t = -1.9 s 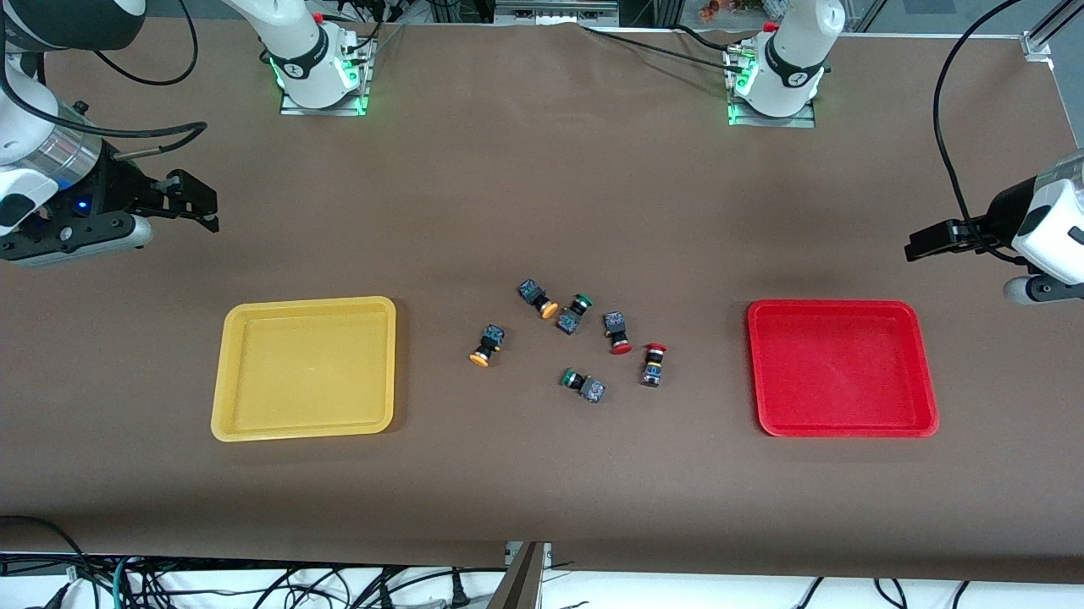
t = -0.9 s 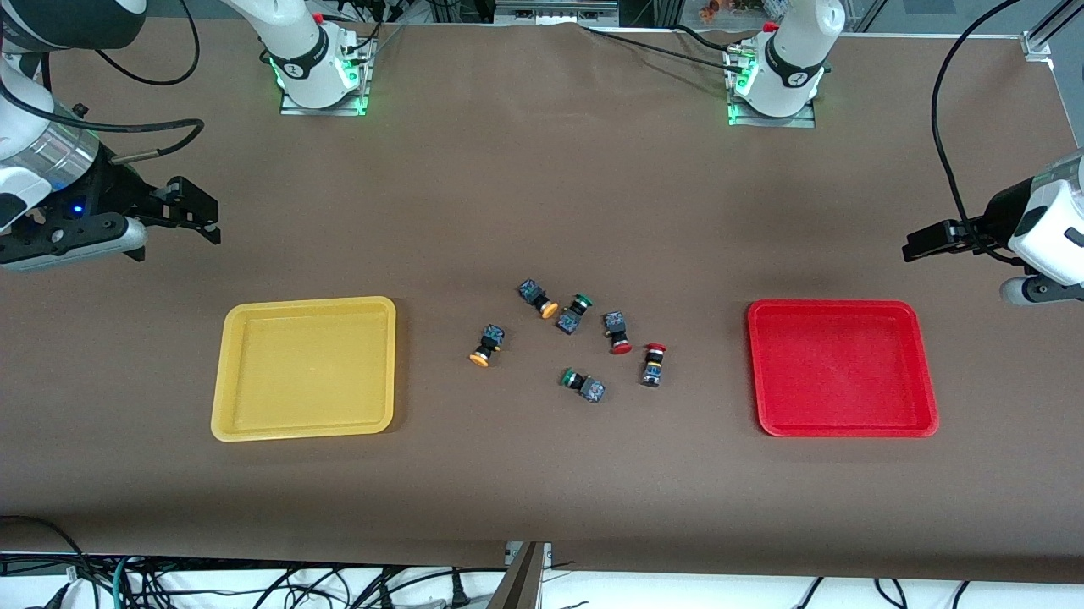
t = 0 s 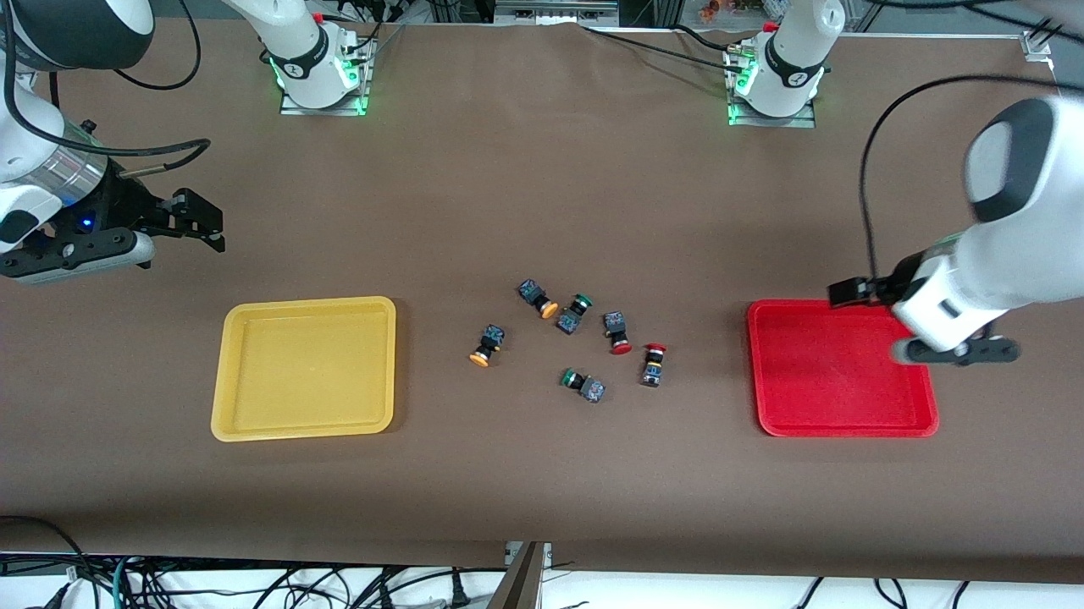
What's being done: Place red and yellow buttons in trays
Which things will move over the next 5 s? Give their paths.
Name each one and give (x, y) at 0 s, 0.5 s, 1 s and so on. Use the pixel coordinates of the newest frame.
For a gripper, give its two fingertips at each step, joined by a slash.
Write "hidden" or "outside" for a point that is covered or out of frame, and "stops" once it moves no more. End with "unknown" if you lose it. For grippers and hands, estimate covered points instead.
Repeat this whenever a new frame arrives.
red push button: (652, 364) (652, 364) (652, 364) (668, 365) (698, 368) (727, 371) (802, 365) (903, 351) (885, 347) (879, 350) hidden
yellow push button: (486, 345) (486, 345) (486, 345) (486, 345) (486, 345) (486, 345) (486, 345) (486, 345) (488, 348) (412, 358) (330, 354)
robot's left gripper: (828, 304)/(888, 304) (709, 369)/(761, 368) (647, 385)/(693, 383) (632, 377)/(676, 375) (636, 374)/(663, 374) (679, 384)/(696, 383) (813, 385)/(831, 385) (894, 358)/(909, 360) (876, 355)/(891, 357) (852, 369)/(889, 375) (742, 372)/(789, 374)
robot's right gripper: (151, 263)/(219, 248) (151, 263)/(219, 248) (151, 263)/(219, 248) (155, 266)/(222, 251) (231, 306)/(286, 292) (291, 321)/(341, 318) (447, 343)/(491, 351) (469, 348)/(509, 360) (480, 356)/(495, 360) (406, 367)/(422, 369) (323, 364)/(339, 364)

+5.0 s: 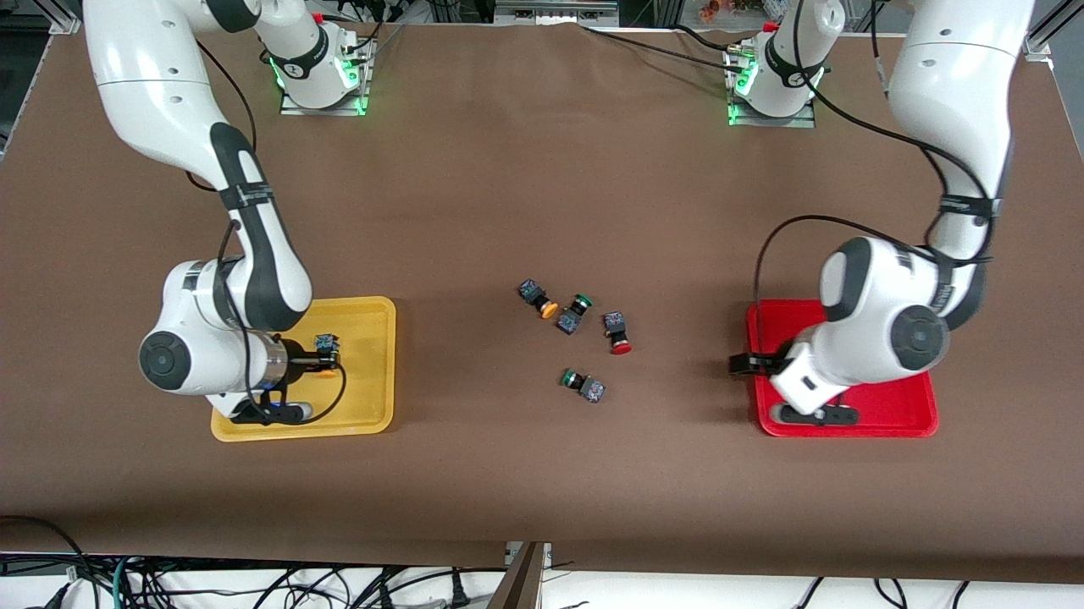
red push button: (616, 332) (616, 332) (616, 332) hidden (643, 349) (789, 367) (807, 353) (799, 348) stops
yellow push button: (537, 298) (537, 298) (537, 298) (537, 298) (537, 298) (537, 298) (505, 313) (409, 337) (352, 337) (366, 338) (366, 338)
robot's left gripper: (736, 370)/(783, 373) (639, 349)/(684, 346) (600, 338)/(643, 331) (600, 332)/(630, 327) (644, 348)/(662, 343) (775, 369)/(795, 369) (793, 351)/(812, 354) (784, 349)/(812, 354) (817, 367)/(868, 376) (860, 362)/(918, 371) (925, 275)/(997, 281)
robot's right gripper: (320, 363)/(337, 363) (303, 359)/(347, 359) (434, 325)/(481, 321) (486, 309)/(531, 298) (506, 293)/(548, 283) (506, 300)/(546, 293) (493, 321)/(514, 319) (369, 342)/(392, 338) (346, 336)/(367, 334) (316, 340)/(357, 340) (266, 333)/(316, 331)

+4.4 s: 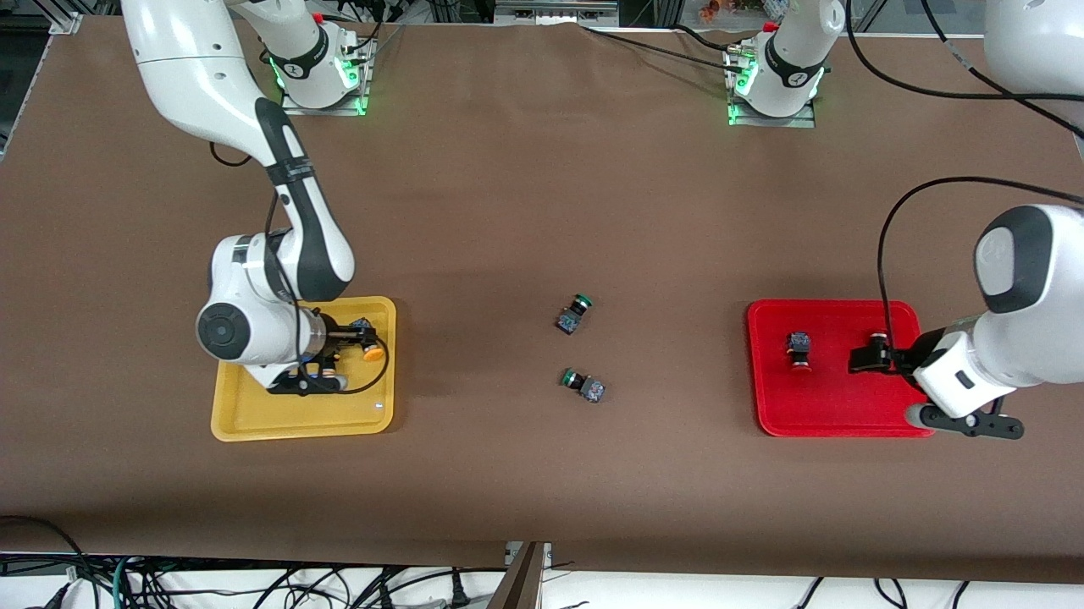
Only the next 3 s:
robot's left gripper: (850, 367)/(906, 376) (911, 300)/(979, 309) (894, 229)/(962, 230) (891, 230)/(956, 228) stops
robot's right gripper: (332, 337)/(367, 337) (288, 346)/(335, 344) (162, 262)/(225, 258) (145, 252)/(210, 249) (135, 254)/(203, 250) (156, 272)/(224, 267) (147, 273)/(216, 268)

